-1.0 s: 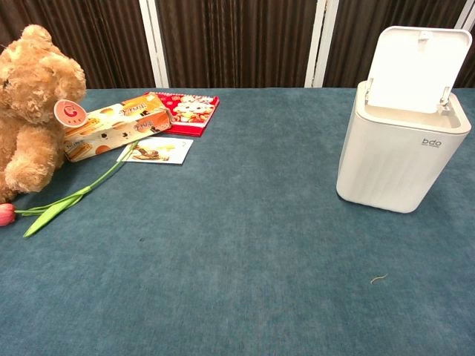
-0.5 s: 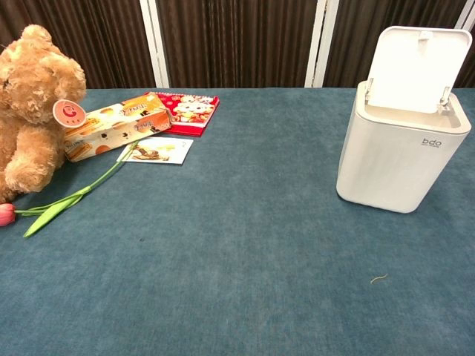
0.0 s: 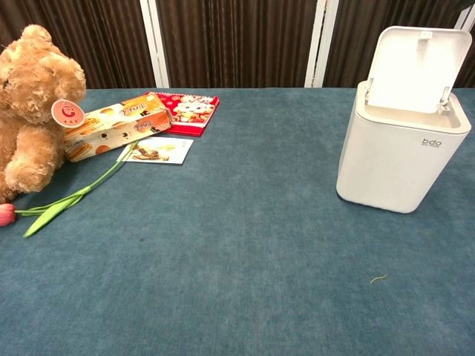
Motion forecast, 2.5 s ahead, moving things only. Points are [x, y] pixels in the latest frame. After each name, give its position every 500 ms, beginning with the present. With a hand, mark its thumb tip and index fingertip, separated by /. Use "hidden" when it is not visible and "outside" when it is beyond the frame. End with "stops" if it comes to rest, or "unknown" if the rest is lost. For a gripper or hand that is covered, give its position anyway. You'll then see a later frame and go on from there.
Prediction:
white trash bin lid: [417, 70] [417, 70] [418, 70] [413, 105] [411, 104] [407, 105]
black robot hand: outside [445, 52]/[415, 11] [450, 57]/[419, 20] [460, 130]/[411, 102] [457, 125]/[402, 77] outside

